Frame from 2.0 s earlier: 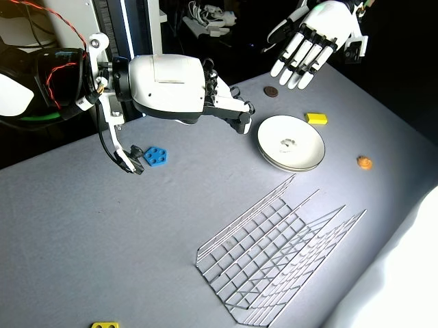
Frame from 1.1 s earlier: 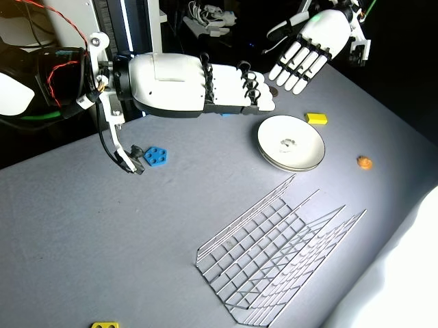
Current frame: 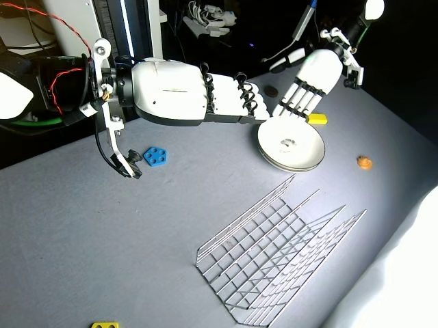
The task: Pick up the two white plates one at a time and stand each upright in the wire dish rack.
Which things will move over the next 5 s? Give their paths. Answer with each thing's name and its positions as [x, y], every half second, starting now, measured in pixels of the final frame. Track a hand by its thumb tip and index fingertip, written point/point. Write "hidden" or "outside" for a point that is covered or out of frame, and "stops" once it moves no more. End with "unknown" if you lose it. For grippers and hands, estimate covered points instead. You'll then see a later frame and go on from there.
white plate: [291, 142] [291, 142] [291, 142] [290, 143] [288, 144] [282, 148] [282, 148] [283, 148] stops
left robot hand: [200, 111]/[257, 92] [200, 110]/[257, 90] [201, 109]/[257, 90] [201, 109]/[256, 91] [200, 113]/[258, 96] [196, 124]/[263, 109] [209, 140]/[274, 121] [227, 157]/[288, 133] [250, 160]/[307, 138] [254, 161]/[297, 143] [259, 158]/[291, 143]
right robot hand: [271, 71]/[274, 116] [279, 81]/[285, 126] [279, 84]/[285, 129] [279, 87]/[285, 131] [275, 91]/[281, 134] [265, 97]/[269, 140] [263, 99]/[268, 141] [263, 99]/[268, 141] [264, 100]/[271, 143] [264, 100]/[272, 143] [266, 94]/[275, 137]

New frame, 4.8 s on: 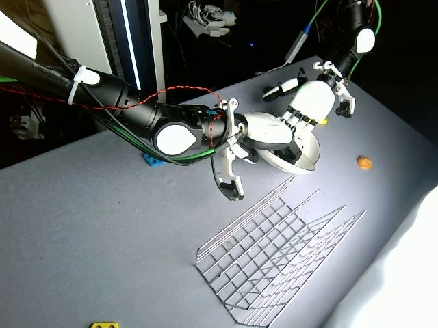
white plate: [285, 147] [283, 143] [283, 139] [283, 133] [285, 131] [289, 130] [293, 129] [300, 147] [302, 172] [300, 186] [300, 195]
left robot hand: [256, 161]/[291, 146] [263, 154]/[291, 140] [266, 146]/[293, 134] [266, 137]/[294, 126] [269, 129]/[298, 120] [275, 122]/[303, 116] [280, 114]/[308, 112] [287, 126]/[319, 126] [290, 146]/[327, 155] [288, 159]/[326, 171] [286, 166]/[325, 180]
right robot hand: [264, 99]/[272, 143] [268, 86]/[280, 126] [275, 73]/[291, 114] [285, 61]/[304, 105] [289, 58]/[308, 103] [290, 62]/[307, 106] [290, 66]/[306, 109] [283, 77]/[296, 123] [279, 81]/[293, 129] stops

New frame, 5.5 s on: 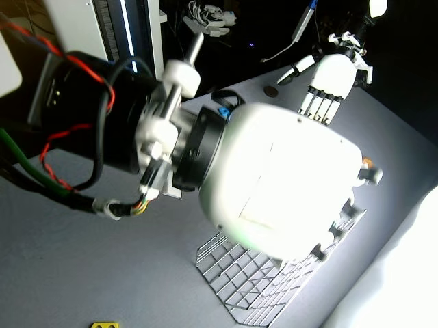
white plate: [300, 203] [291, 232] [283, 244] [278, 252] [275, 259] stops
left robot hand: [285, 173]/[324, 189] [281, 198]/[319, 222] [280, 204]/[312, 232] [280, 215]/[306, 241] [281, 224]/[303, 250] [284, 222]/[310, 253] [287, 219]/[316, 256] [295, 212]/[328, 258] [296, 209]/[335, 257] [299, 207]/[350, 258] [289, 180]/[354, 210]
right robot hand: [279, 83]/[292, 130] [279, 83]/[292, 130] [279, 86]/[293, 131] [280, 86]/[295, 132] [280, 87]/[296, 132] [282, 88]/[298, 134] [283, 90]/[300, 135] [286, 93]/[304, 137] stops

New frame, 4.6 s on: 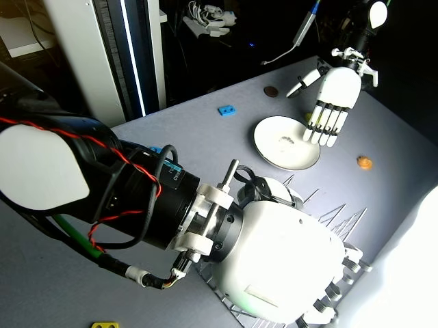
white plate: [287, 143] [292, 142] [297, 141] [299, 140] [298, 141] [298, 141] [298, 141] [298, 141] [298, 139] [292, 139] [285, 137]
left robot hand: [300, 206]/[353, 258] [286, 174]/[354, 198] [272, 141]/[354, 137] [269, 130]/[346, 117] [271, 133]/[332, 124] [273, 137]/[323, 129] [271, 142]/[320, 133] [270, 146]/[318, 136] [278, 143]/[308, 136] [275, 143]/[301, 135] [270, 139]/[298, 131]
right robot hand: [287, 96]/[305, 140] [287, 97]/[305, 140] [286, 97]/[304, 141] [286, 98]/[304, 141] [285, 98]/[304, 141] [285, 98]/[304, 141] [285, 98]/[304, 141] [285, 98]/[305, 141] [284, 97]/[304, 140] [281, 93]/[305, 138] [289, 87]/[314, 133]

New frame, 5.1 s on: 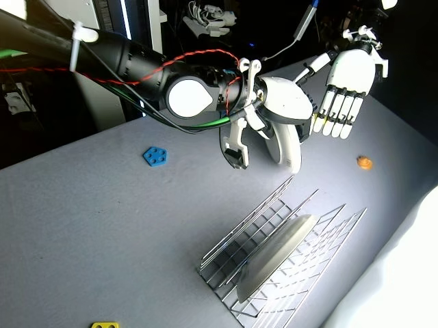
white plate: [276, 258] [276, 258] [276, 258] [276, 258] [276, 258] [276, 258] [276, 258] [276, 258] [276, 259] [274, 262] [265, 270]
white plate: [283, 137] [282, 131] [292, 116] [287, 127] [290, 137] [292, 157] [293, 172] [291, 185] [286, 194] [283, 197] [278, 204]
left robot hand: [269, 138]/[298, 130] [266, 129]/[298, 123] [276, 111]/[308, 109] [279, 111]/[308, 115] [282, 120]/[311, 126] [283, 138]/[314, 145] [283, 152]/[315, 162] [282, 164]/[314, 176] [277, 172]/[308, 184] [274, 175]/[304, 187] [267, 182]/[297, 193]
right robot hand: [291, 85]/[316, 132] [298, 78]/[321, 128] [307, 71]/[324, 126] [301, 64]/[317, 122] [300, 63]/[315, 120] [300, 67]/[318, 118] [296, 71]/[318, 118] stops

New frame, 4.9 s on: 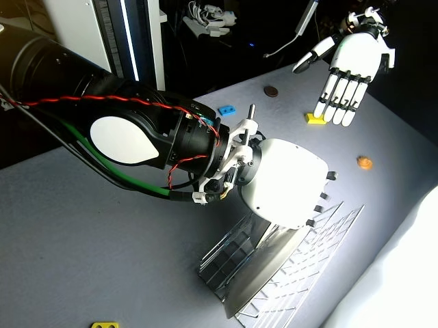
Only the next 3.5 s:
left robot hand: [268, 182]/[298, 193] [266, 184]/[296, 194] [264, 184]/[296, 195] [264, 183]/[303, 193] [265, 181]/[313, 190] [268, 174]/[329, 186] [278, 159]/[361, 178] [294, 131]/[384, 137]
right robot hand: [294, 72]/[317, 117] [294, 72]/[317, 117] [294, 72]/[317, 117] [294, 72]/[317, 117] [294, 72]/[316, 117] [293, 71]/[316, 117] [290, 70]/[310, 116] [285, 70]/[303, 115]

